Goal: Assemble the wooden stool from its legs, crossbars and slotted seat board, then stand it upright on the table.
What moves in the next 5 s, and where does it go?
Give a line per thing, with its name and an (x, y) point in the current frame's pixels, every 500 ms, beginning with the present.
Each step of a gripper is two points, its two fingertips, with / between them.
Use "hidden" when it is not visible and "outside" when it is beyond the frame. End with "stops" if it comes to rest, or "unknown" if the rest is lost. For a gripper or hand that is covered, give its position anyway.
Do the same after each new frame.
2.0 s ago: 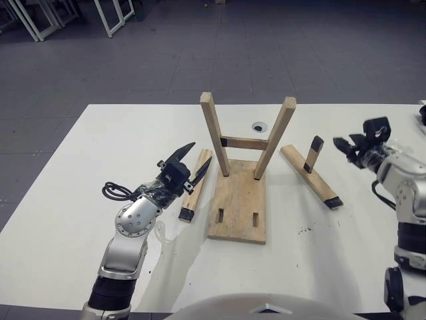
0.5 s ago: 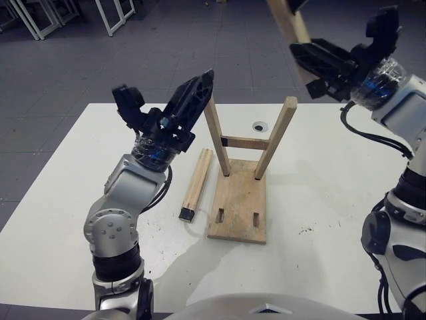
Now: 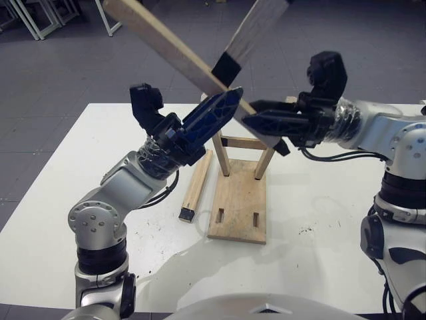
slotted wooden seat board with two legs: (242, 178) (242, 178) (242, 178) (242, 178) (243, 173) (243, 170) (243, 167) (244, 162) (244, 159) stops
wooden leg with crossbar: (212, 59) (212, 88) (189, 84) (188, 139) (212, 168) (221, 177) (229, 180) (240, 180) (248, 179) stops
left gripper: (242, 88)/(228, 97) (246, 115)/(238, 107) (219, 108)/(214, 102) (212, 164)/(202, 150) (227, 189)/(215, 170) (234, 196)/(222, 178) (225, 198)/(217, 191) (209, 198)/(208, 210) (192, 191)/(201, 213) (173, 171)/(202, 175) (175, 196)/(201, 201)
right gripper: (242, 120)/(248, 104) (241, 146)/(244, 131) (248, 169)/(253, 148) (258, 214)/(254, 193) (261, 207)/(255, 185) (278, 192)/(274, 170) (289, 190)/(286, 168) (292, 191)/(291, 169) (295, 189)/(296, 168) (293, 179)/(301, 161) (289, 168)/(298, 151)

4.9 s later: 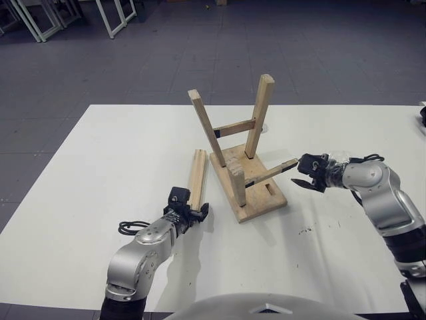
slotted wooden seat board with two legs: (244, 159) (244, 159) (244, 159) (244, 159) (244, 159) (244, 159) (244, 159) (244, 159) (242, 160) (228, 164) (225, 166)
wooden leg with crossbar: (248, 179) (248, 179) (248, 179) (248, 179) (248, 179) (248, 179) (248, 179) (248, 179) (239, 179) (195, 179) (185, 179)
wooden leg with black tip: (196, 186) (173, 174) (159, 69) (176, 6) (210, 14) (232, 23) (249, 24) (308, 23) (321, 122) (280, 154) (260, 171)
left gripper: (180, 198)/(208, 203) (158, 190)/(176, 196) (123, 78)/(142, 98) (125, 12)/(146, 42) (157, 23)/(175, 55) (181, 32)/(197, 66) (180, 50)/(196, 81) (161, 117)/(181, 136) (178, 156)/(198, 166) (165, 152)/(185, 161) (158, 152)/(180, 161)
right gripper: (291, 179)/(298, 161) (279, 125)/(297, 113) (254, 53)/(267, 70) (231, 14)/(239, 52) (217, 5)/(227, 48) (205, 0)/(220, 52) (221, 6)/(238, 49) (287, 28)/(303, 38) (294, 148)/(306, 141) (253, 180)/(261, 170) (237, 195)/(243, 181)

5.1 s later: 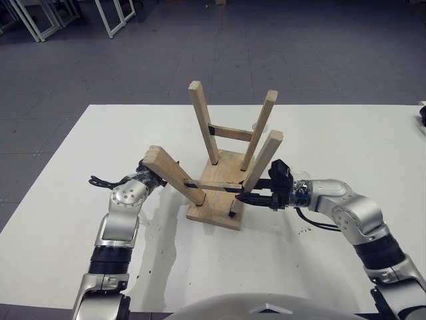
slotted wooden seat board with two legs: (225, 167) (232, 157) (235, 153) (234, 151) (235, 147) (239, 144) (242, 141) (243, 142) (241, 152) stops
wooden leg with crossbar: (185, 179) (196, 165) (198, 159) (197, 156) (197, 151) (200, 145) (203, 138) (203, 139) (199, 149) (199, 149) (198, 153)
wooden leg with black tip: (257, 173) (260, 173) (258, 168) (253, 166) (252, 162) (252, 159) (252, 155) (261, 153) (284, 151) (284, 151) (283, 154)
left gripper: (157, 152)/(179, 161) (120, 87)/(150, 103) (220, 86)/(238, 123) (222, 121)/(236, 154) (194, 91)/(215, 122) (157, 62)/(188, 90) (120, 32)/(161, 58) (114, 50)/(153, 75) (155, 139)/(171, 165) (179, 129)/(191, 155) (193, 143)/(203, 162)
right gripper: (235, 197)/(241, 183) (239, 193)/(252, 176) (239, 187)/(249, 171) (236, 185)/(243, 168) (239, 170)/(248, 155) (247, 140)/(258, 125) (256, 110)/(268, 96) (249, 106)/(261, 89) (220, 142)/(227, 118) (271, 127)/(279, 104) (276, 157)/(284, 138)

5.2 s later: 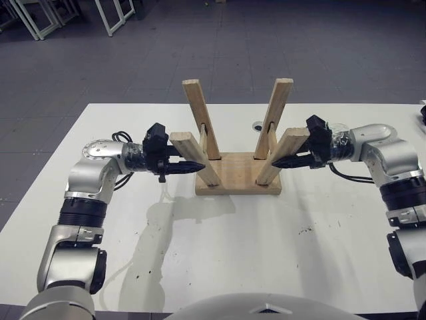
slotted wooden seat board with two legs: (238, 157) (236, 188) (232, 193) (231, 191) (232, 191) (232, 192) (228, 158) (222, 116) (226, 97) (235, 95) (244, 92)
wooden leg with crossbar: (197, 156) (198, 152) (198, 146) (200, 144) (201, 144) (199, 146) (200, 132) (200, 113) (204, 104) (209, 102) (214, 99)
wooden leg with black tip: (282, 157) (273, 148) (272, 146) (273, 147) (272, 148) (271, 148) (265, 135) (258, 120) (258, 110) (264, 105) (270, 100)
left gripper: (196, 152)/(206, 166) (192, 146)/(197, 142) (187, 131)/(184, 121) (159, 163)/(162, 163) (169, 184)/(176, 202) (179, 190)/(190, 209) (182, 160)/(186, 157) (183, 122)/(179, 92) (170, 106)/(171, 72) (147, 105)/(162, 82) (124, 104)/(153, 93)
right gripper: (271, 164)/(280, 148) (265, 139)/(271, 143) (269, 124)/(272, 139) (297, 148)/(302, 152) (290, 215)/(288, 194) (271, 219)/(276, 197) (261, 168)/(268, 161) (253, 108)/(260, 117) (265, 86)/(276, 99) (292, 89)/(309, 98) (318, 92)/(341, 97)

